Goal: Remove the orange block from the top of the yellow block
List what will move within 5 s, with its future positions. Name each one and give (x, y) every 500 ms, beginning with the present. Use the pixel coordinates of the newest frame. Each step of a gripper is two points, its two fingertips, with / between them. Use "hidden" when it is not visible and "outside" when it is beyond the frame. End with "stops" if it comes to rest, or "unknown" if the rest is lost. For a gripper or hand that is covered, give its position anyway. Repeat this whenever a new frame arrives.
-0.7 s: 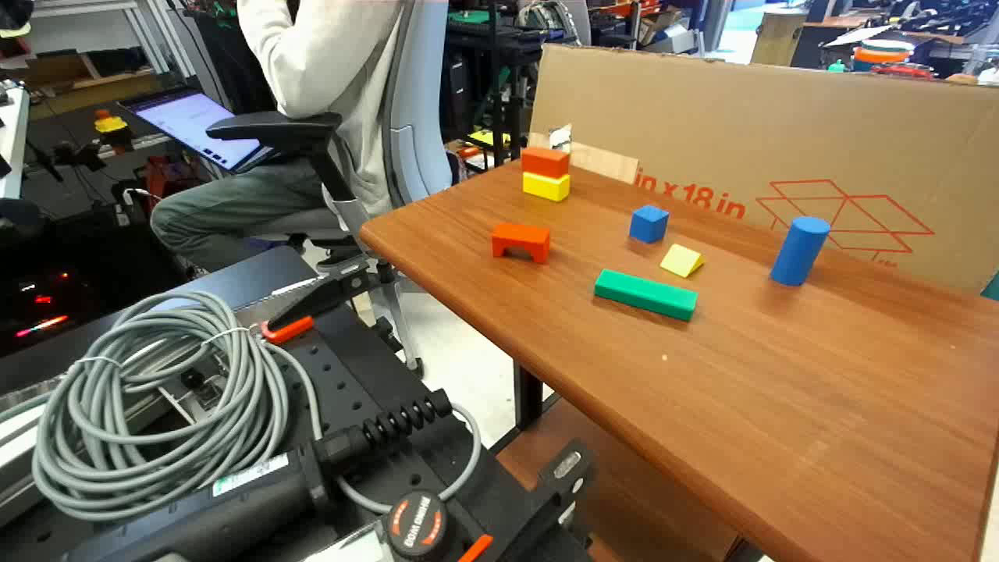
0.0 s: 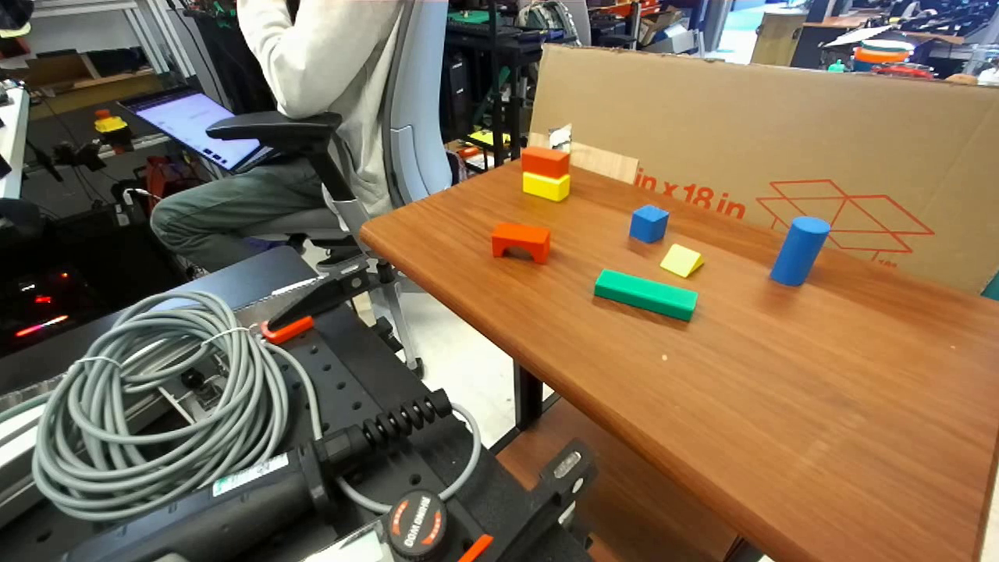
gripper: outside outside outside outside (537, 46)/(450, 21) (558, 51)/(487, 34) (584, 70)/(516, 63) (575, 110)/(515, 103) (574, 145)/(517, 136) (564, 158)/(514, 151) (562, 161)/(523, 157)

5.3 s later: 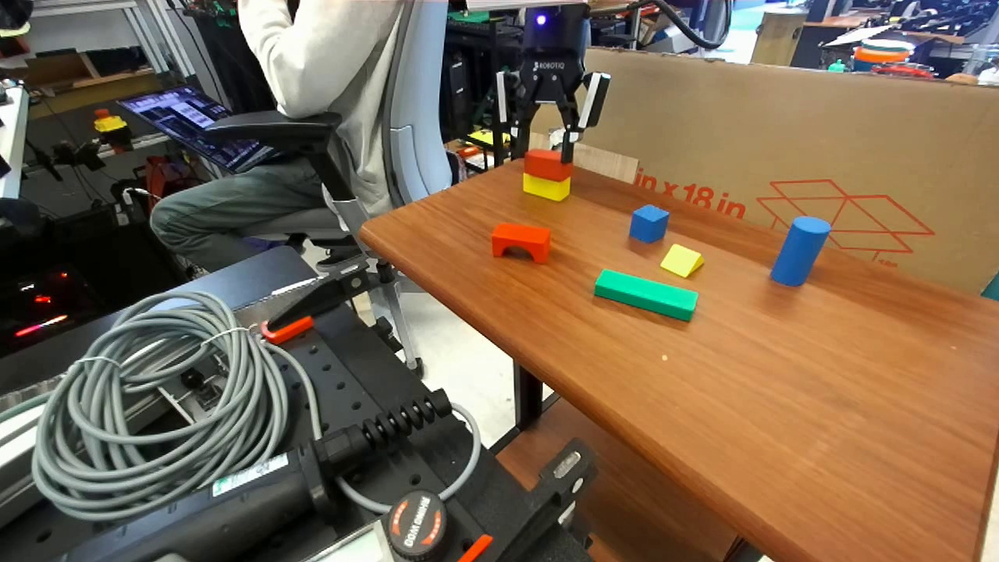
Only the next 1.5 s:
orange rectangular block: (548, 165) (567, 176) (591, 199) (584, 225)
gripper: (563, 163)/(523, 159) (586, 173)/(539, 167) (613, 199)/(565, 189) (602, 227)/(557, 216)

